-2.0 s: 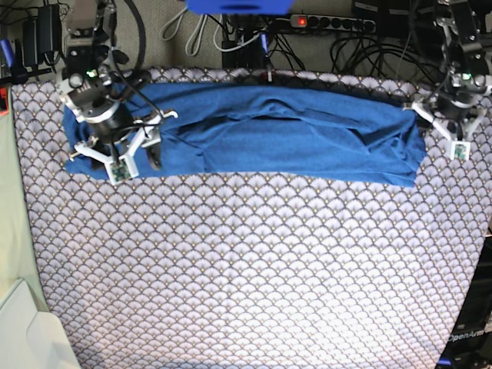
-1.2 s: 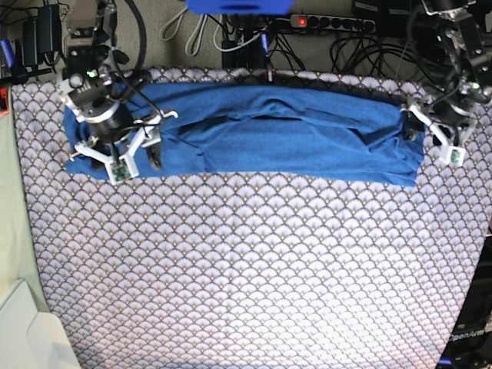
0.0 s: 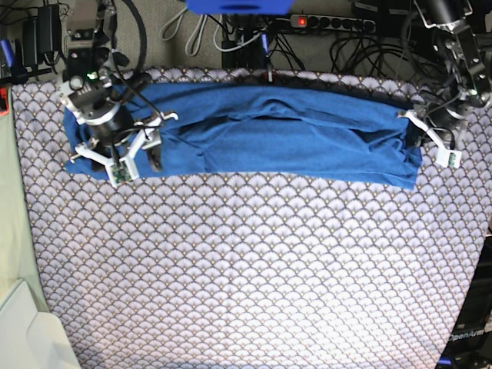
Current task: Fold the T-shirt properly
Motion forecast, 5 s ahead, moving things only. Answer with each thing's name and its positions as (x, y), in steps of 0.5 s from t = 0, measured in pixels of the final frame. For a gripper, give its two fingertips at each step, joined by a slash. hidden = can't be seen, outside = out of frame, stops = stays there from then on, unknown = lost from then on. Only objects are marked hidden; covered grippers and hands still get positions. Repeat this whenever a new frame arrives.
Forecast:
blue T-shirt: (243, 132) (244, 135) (232, 136) (210, 133) (203, 131) (201, 131) stops
robot's left gripper: (412, 142)/(409, 142) (420, 163)/(417, 163) (379, 177)/(376, 176) (283, 165)/(280, 163) (242, 147)/(239, 145) (239, 133)/(237, 130) (224, 135)/(221, 133) (219, 136)/(216, 133) (216, 160)/(189, 136) (274, 157)/(274, 157) (243, 162)/(243, 162)
robot's right gripper: (159, 168)/(135, 177) (162, 156)/(139, 165) (158, 157)/(135, 166) (131, 166)/(107, 173) (127, 166)/(104, 173) stops

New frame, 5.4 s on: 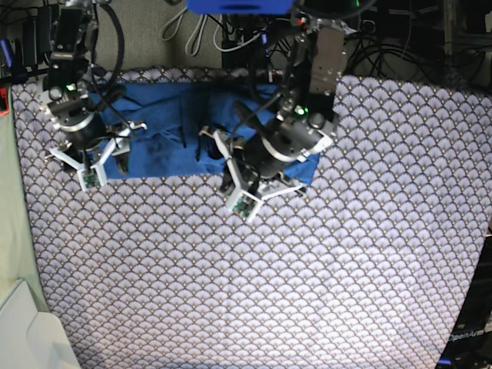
blue T-shirt: (198, 131) (198, 131) (198, 131) (198, 131) (198, 131) (200, 131) (202, 131) (211, 132) (221, 132) (230, 133) (243, 134)
robot's left gripper: (222, 188)/(222, 188) (246, 166)/(246, 166) (193, 180)/(193, 179) (302, 179)/(302, 179) (358, 165)/(332, 156) (357, 168)/(332, 159) (390, 186)/(363, 180) (454, 182)/(429, 184) outside outside outside
robot's right gripper: (127, 170)/(103, 177) (127, 170)/(104, 177) (127, 169)/(104, 176) (116, 171)/(92, 177) (89, 165)/(59, 169) (95, 139)/(67, 142) (103, 138)/(80, 139) (99, 145)/(96, 146) (155, 149)/(153, 150) (207, 176)/(204, 176) (250, 164)/(248, 164)

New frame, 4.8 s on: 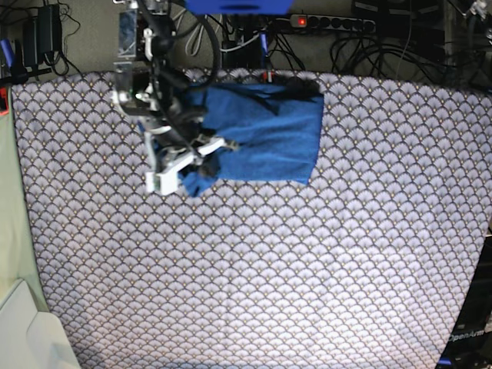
blue T-shirt: (235, 134) (254, 135) (256, 136) (257, 136) (257, 137) stops
robot's right gripper: (217, 171)/(215, 170) (285, 162)/(283, 162) (293, 170)/(291, 170) (302, 170)/(300, 170) (364, 138)/(346, 150) (261, 180)/(245, 185) (291, 127)/(288, 129) (284, 148)/(281, 150) (264, 129)/(258, 132) (316, 91)/(311, 96) (279, 138)/(273, 142)

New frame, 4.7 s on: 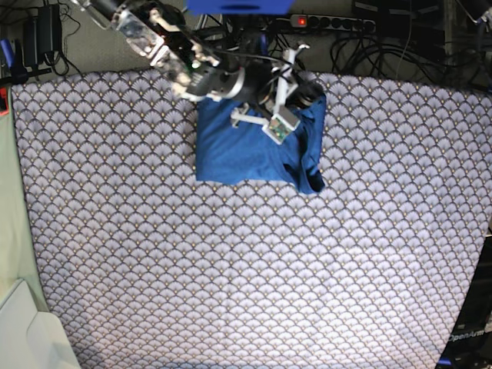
blue T-shirt: (259, 134) (260, 133) (261, 132) (266, 132) (265, 133) (264, 134) (262, 133) (259, 133) (246, 133) (246, 136) (265, 149)
robot's left gripper: outside outside outside outside/(483, 156) (464, 180)/(433, 173) (355, 176)/(325, 160) (317, 141)/(290, 130) (312, 141)/(285, 131) (289, 132)/(271, 124) (279, 131)/(273, 129) (307, 167)/(301, 163)
robot's right gripper: (313, 99)/(308, 105) (290, 133)/(285, 137) (315, 110)/(310, 114) (338, 118)/(333, 124) (315, 129)/(310, 135) (200, 152)/(193, 156) (194, 152)/(187, 156) (194, 152)/(187, 156) (194, 153)/(187, 157) (194, 149)/(187, 152) (194, 145)/(187, 149)

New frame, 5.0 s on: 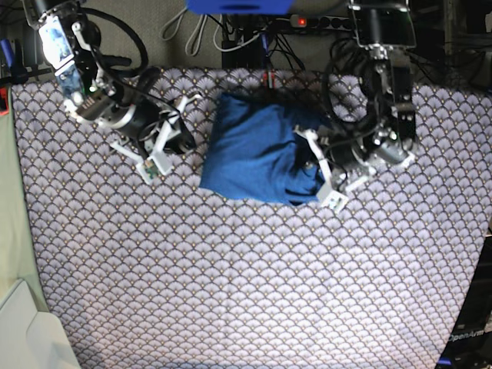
blue T-shirt: (265, 149) (235, 155) (208, 156) (203, 155) (198, 155) (194, 155) stops
robot's left gripper: (307, 167)/(301, 163) (271, 178)/(266, 171) (215, 187)/(214, 179) (187, 180)/(188, 173) (193, 191)/(194, 183) (194, 193)/(195, 184) (194, 254)/(191, 222) (386, 236)/(385, 235) (452, 158)/(452, 158) (455, 165)/(455, 165) (474, 166)/(474, 166)
robot's right gripper: (194, 145)/(187, 149) (132, 153)/(125, 155) (81, 153)/(74, 153) (73, 148)/(66, 148) (73, 148)/(66, 148) (73, 149)/(66, 149) (73, 150)/(66, 150) (133, 154)/(127, 156) (179, 133)/(176, 135) (179, 125)/(176, 126) (233, 109)/(231, 112)

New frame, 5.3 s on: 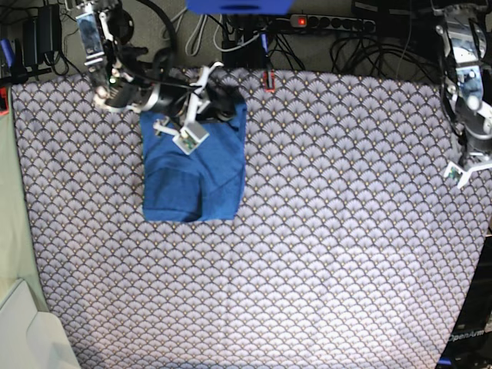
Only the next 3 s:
robot's left gripper: (480, 154)/(480, 154) (488, 142)/(488, 142) (485, 89)/(485, 89) (381, 37)/(381, 37) (330, 12)/(330, 12) (338, 21)/(338, 21) unknown
robot's right gripper: (234, 112)/(232, 114) (250, 109)/(248, 112) (158, 73)/(156, 75) (140, 15)/(139, 16) outside (110, 16)/(109, 16) unknown

